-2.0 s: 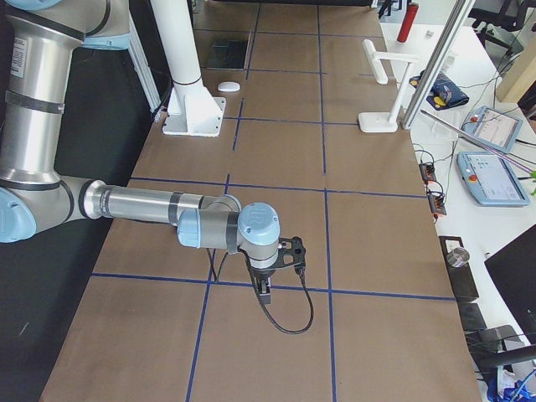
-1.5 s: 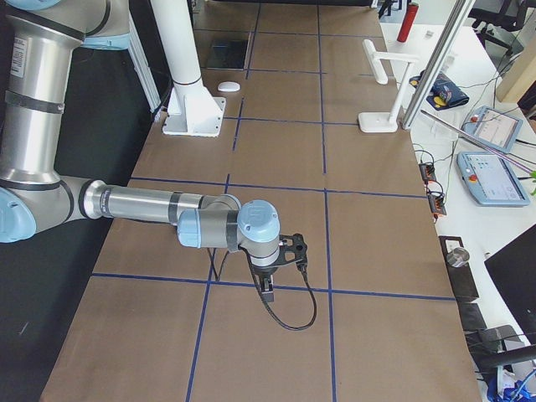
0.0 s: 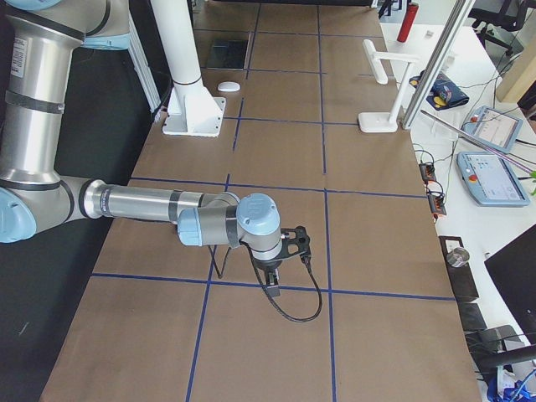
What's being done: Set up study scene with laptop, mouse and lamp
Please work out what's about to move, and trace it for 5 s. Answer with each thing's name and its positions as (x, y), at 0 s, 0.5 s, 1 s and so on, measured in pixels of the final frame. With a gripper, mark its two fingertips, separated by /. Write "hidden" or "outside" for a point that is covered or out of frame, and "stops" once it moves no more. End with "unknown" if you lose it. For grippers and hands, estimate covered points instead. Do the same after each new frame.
grey laptop: (229, 51) (229, 51) (229, 51) (229, 51) (229, 51) (231, 51) (233, 51) (234, 50) (250, 55) (265, 59) (286, 67)
robot's left gripper: outside/(303, 0) (306, 5)/(296, 8) (287, 13)/(273, 13) (275, 16)/(259, 14) (268, 21)/(252, 17) (261, 25)/(247, 20) (257, 27)/(247, 24) (253, 24)/(252, 24) (260, 19)/(259, 19) (277, 20)/(276, 20) (304, 29)/(303, 29)
robot's right gripper: (271, 260)/(276, 290) (271, 260)/(276, 290) (271, 260)/(275, 290) (270, 262)/(274, 291) (269, 263)/(273, 293) (267, 266)/(271, 296) stops

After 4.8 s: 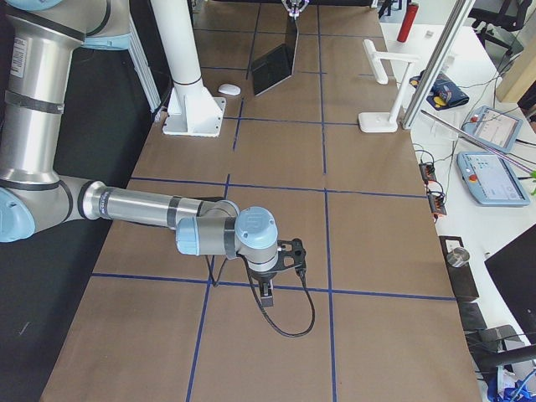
grey laptop: (276, 62) (306, 77) (319, 88) (323, 97) (328, 105) (335, 112) (340, 117) stops
robot's left gripper: (294, 25)/(293, 25) (326, 39)/(325, 39) (343, 60)/(342, 60) (349, 70)/(348, 70) (350, 72)/(349, 72) (351, 66)/(343, 68) (342, 55)/(327, 58) (324, 42)/(309, 44) (319, 23)/(302, 26) (317, 2)/(301, 5) outside
robot's right gripper: (266, 269)/(269, 299) (266, 269)/(269, 300) (265, 271)/(267, 301) (264, 271)/(267, 302) (264, 271)/(267, 302) (264, 271)/(267, 302) (265, 271)/(267, 302) (265, 271)/(268, 301) (267, 264)/(271, 295) (271, 252)/(274, 281) (263, 221)/(264, 248)

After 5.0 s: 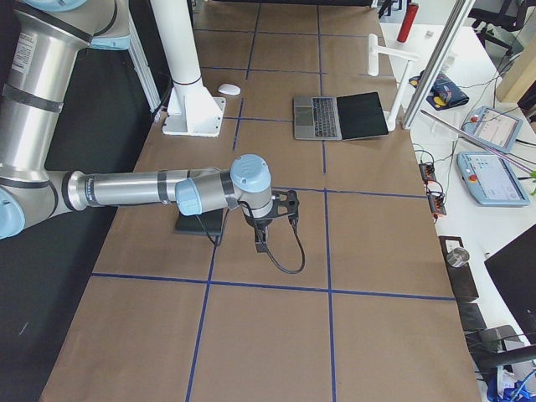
black mouse pad: (200, 216) (200, 216) (200, 216) (200, 216) (200, 215) (199, 214) (219, 195) (250, 166) (280, 138) (307, 146) (317, 153)
robot's right gripper: (263, 221)/(264, 248) (244, 204)/(241, 229) (234, 208)/(231, 232) (223, 220)/(221, 242) (217, 220)/(215, 239) (216, 226)/(215, 228) (221, 205)/(221, 206) (257, 180)/(257, 181) (296, 147)/(296, 147) (325, 149)/(325, 150) (335, 159)/(335, 161)

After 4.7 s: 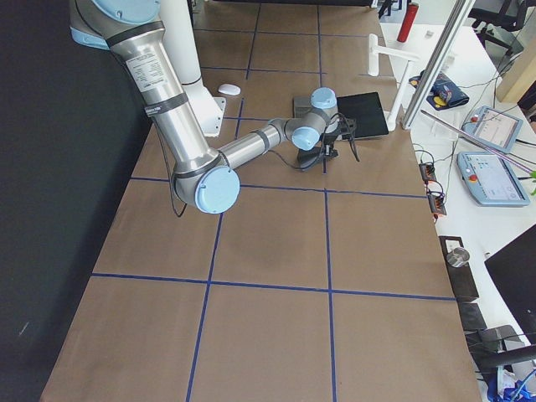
black mouse pad: (316, 148) (317, 156) (319, 164) (320, 169) stops
robot's left gripper: outside outside outside outside (285, 21)/(277, 29) (257, 50)/(250, 60) (233, 68)/(226, 77) (230, 76)/(224, 86) (230, 82)/(224, 92) stops
robot's right gripper: (331, 154)/(331, 155) (336, 158)/(335, 163) (333, 154)/(332, 171) (321, 169)/(323, 187) (299, 202)/(307, 223) (269, 243)/(279, 269) (251, 261)/(257, 289) (246, 266)/(252, 295) stops

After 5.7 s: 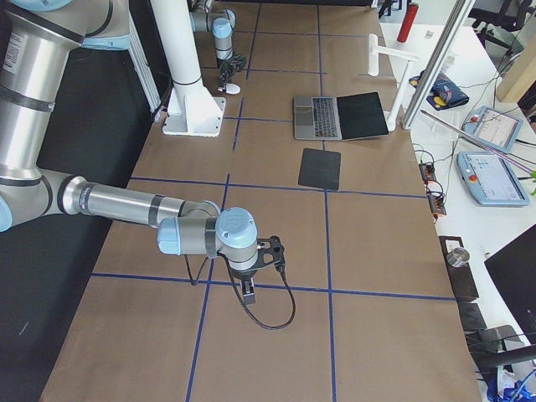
white computer mouse: (229, 88) (247, 87) (266, 86) (284, 109) (299, 129) (308, 142) (316, 154) (319, 158) stops
robot's left gripper: (230, 86)/(225, 93) (247, 79)/(243, 85) (265, 84)/(263, 91) (283, 105)/(282, 113) (299, 129)/(299, 139) (312, 141)/(315, 150) (317, 141)/(322, 151) (313, 140)/(317, 153) (306, 128)/(306, 141) (295, 90)/(290, 100) (291, 69)/(284, 79)

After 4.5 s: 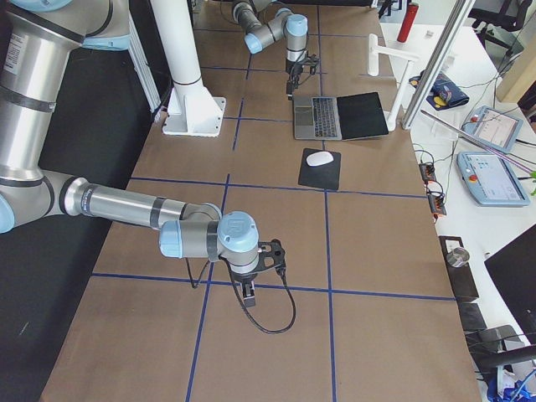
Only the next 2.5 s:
robot's left gripper: (295, 90)/(290, 100) (291, 69)/(284, 79) (297, 39)/(288, 47) (297, 3)/(291, 10) outside outside

